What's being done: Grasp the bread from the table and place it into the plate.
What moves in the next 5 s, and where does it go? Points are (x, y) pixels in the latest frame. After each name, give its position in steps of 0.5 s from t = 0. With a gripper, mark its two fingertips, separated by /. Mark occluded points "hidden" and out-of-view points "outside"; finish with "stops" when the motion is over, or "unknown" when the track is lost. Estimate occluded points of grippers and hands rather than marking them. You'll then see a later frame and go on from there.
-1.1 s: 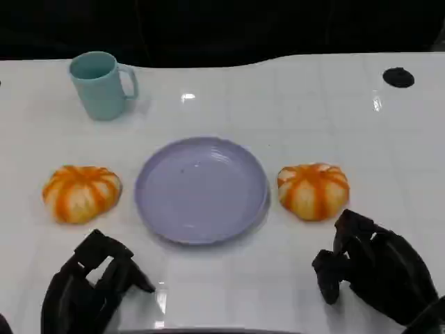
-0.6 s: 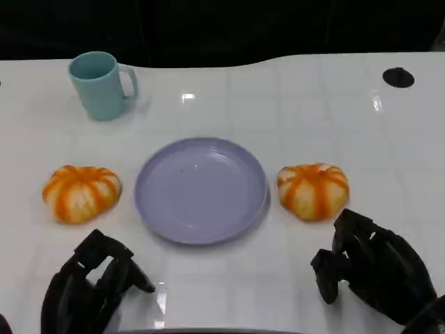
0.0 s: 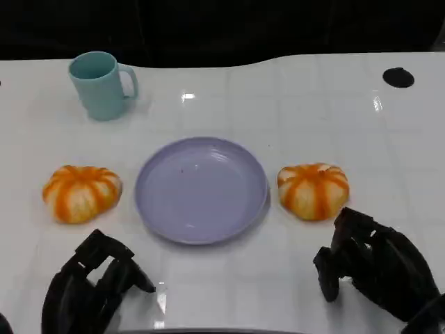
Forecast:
orange-striped bread bun: (314, 191) (314, 191) (314, 191) (314, 191) (314, 191) (313, 194) (313, 197) (313, 199) (310, 189) (280, 156) (233, 157)
left gripper: (154, 290)/(131, 257) (156, 291)/(133, 257) (155, 291)/(132, 257) (154, 292)/(132, 258) (154, 292)/(132, 258) (155, 293)/(133, 260) (156, 296)/(133, 262) stops
right gripper: (331, 299)/(336, 254) (329, 248)/(304, 202) (330, 254)/(306, 179) (325, 248)/(299, 169) (324, 241)/(294, 168) (321, 236)/(294, 174) (317, 232)/(295, 183) (313, 228)/(297, 189) (307, 218)/(297, 178) (275, 186)/(268, 143) (234, 189)/(220, 145)

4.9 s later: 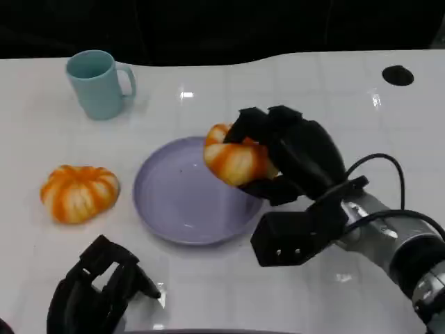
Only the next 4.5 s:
orange-striped bread bun: (238, 154) (213, 169) (192, 192) (196, 205) (199, 207) stops
right gripper: (238, 186)/(225, 142) (216, 200)/(197, 157) (202, 208)/(178, 157) (192, 209)/(168, 144) (204, 209)/(180, 138) (261, 219)/(230, 150) (288, 241)/(274, 186) (306, 266)/(316, 225) (323, 284)/(330, 240) (339, 302)/(345, 254)

